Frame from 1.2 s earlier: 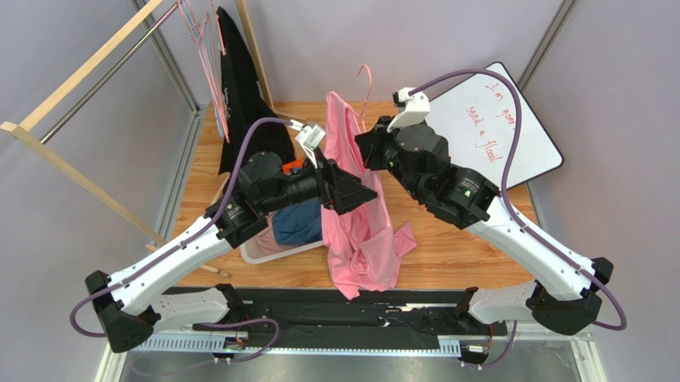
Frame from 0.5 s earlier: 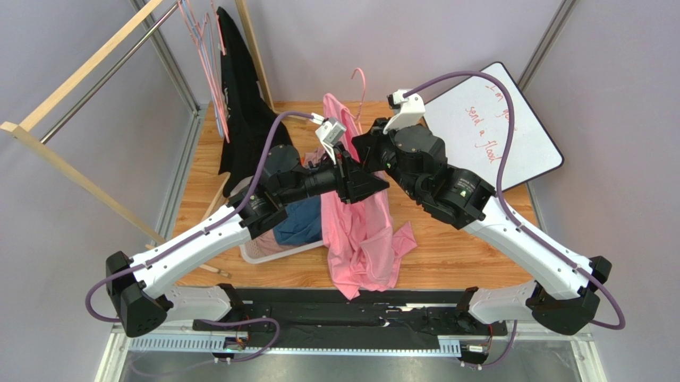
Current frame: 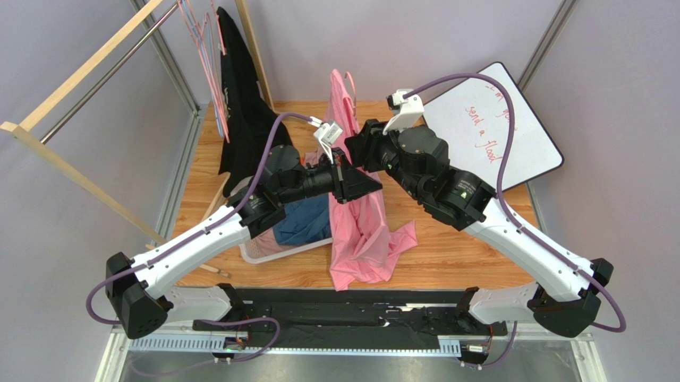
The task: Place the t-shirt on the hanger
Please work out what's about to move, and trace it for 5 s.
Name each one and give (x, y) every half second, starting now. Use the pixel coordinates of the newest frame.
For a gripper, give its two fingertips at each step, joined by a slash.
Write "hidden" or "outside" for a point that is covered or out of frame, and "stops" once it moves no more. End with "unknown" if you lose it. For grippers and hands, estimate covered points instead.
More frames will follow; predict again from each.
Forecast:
pink t-shirt: (361, 196) (363, 138) (360, 84) (332, 84) (300, 82) (282, 84) (278, 91) (278, 94) (276, 95) stops
pink wire hanger: (355, 138) (362, 75) (362, 23) (322, 38) (285, 38) (264, 33) (254, 32) (245, 29) (236, 28) (232, 32) (232, 37)
robot's left gripper: (381, 183)/(381, 183) (391, 123)/(391, 123) (408, 25)/(408, 25) (367, 67)/(367, 67) (315, 59)/(315, 59) (295, 49)/(295, 49) (282, 59)/(282, 59) (269, 53)/(269, 53) (257, 46)/(257, 46) (247, 50)/(250, 49) (244, 68)/(270, 64)
robot's right gripper: (345, 141)/(360, 139) (384, 118)/(422, 113) (452, 110)/(493, 111) (436, 123)/(477, 121) (435, 126)/(476, 124) (435, 127)/(475, 124) (433, 129)/(474, 126) (431, 130)/(472, 127) (430, 132)/(470, 128) stops

